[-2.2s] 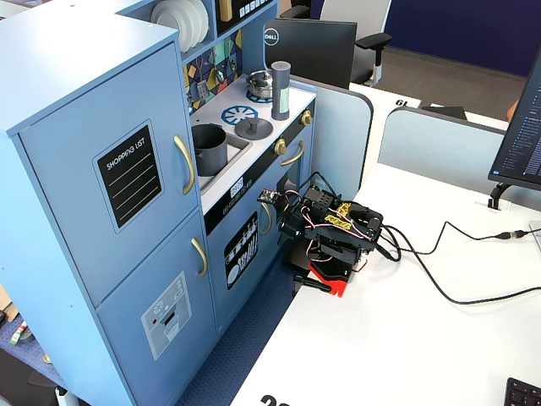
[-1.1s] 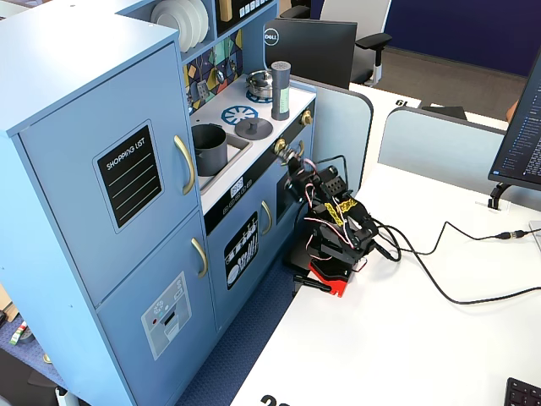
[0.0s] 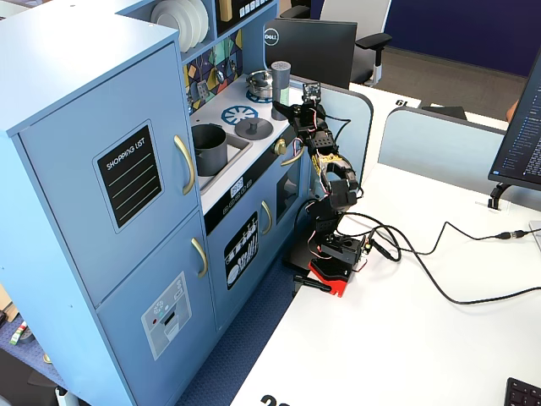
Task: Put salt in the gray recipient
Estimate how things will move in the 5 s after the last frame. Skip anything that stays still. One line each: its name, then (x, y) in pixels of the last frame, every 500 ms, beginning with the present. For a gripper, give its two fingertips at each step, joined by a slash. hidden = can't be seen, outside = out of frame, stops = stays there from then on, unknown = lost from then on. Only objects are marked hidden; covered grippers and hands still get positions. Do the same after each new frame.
gray salt shaker with green label: (281, 90) (281, 90) (278, 89) (267, 83) (244, 81) (215, 104) (204, 108) (198, 115) (196, 114) stops
black robot gripper: (272, 103)/(297, 104) (263, 96)/(289, 95) (260, 89)/(283, 87) (254, 76)/(272, 82) (233, 66)/(246, 87) (204, 85)/(205, 113) (191, 86)/(187, 114) (187, 93)/(182, 121) (185, 91)/(181, 120) (185, 87)/(182, 116) (185, 86)/(183, 115)

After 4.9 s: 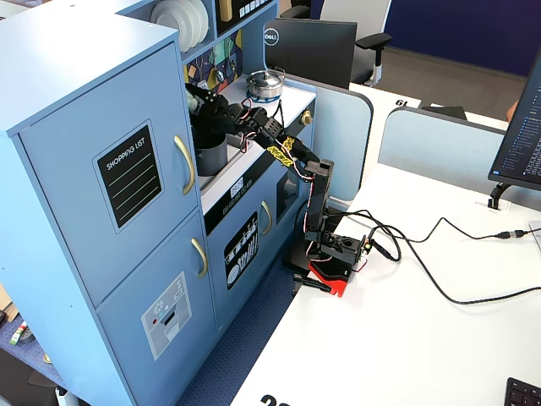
gray salt shaker with green label: (197, 107) (198, 119) (197, 113) (201, 109) (229, 87) (275, 82) (284, 87) (281, 90) stops
black robot gripper: (185, 83)/(183, 113) (187, 98)/(183, 124) (185, 91)/(182, 118) (187, 89)/(186, 117) (215, 71)/(223, 95) (262, 74)/(280, 82) (272, 83)/(290, 84) (267, 85)/(287, 86) (267, 118)/(281, 120) (267, 151)/(276, 153) (266, 184)/(270, 186)

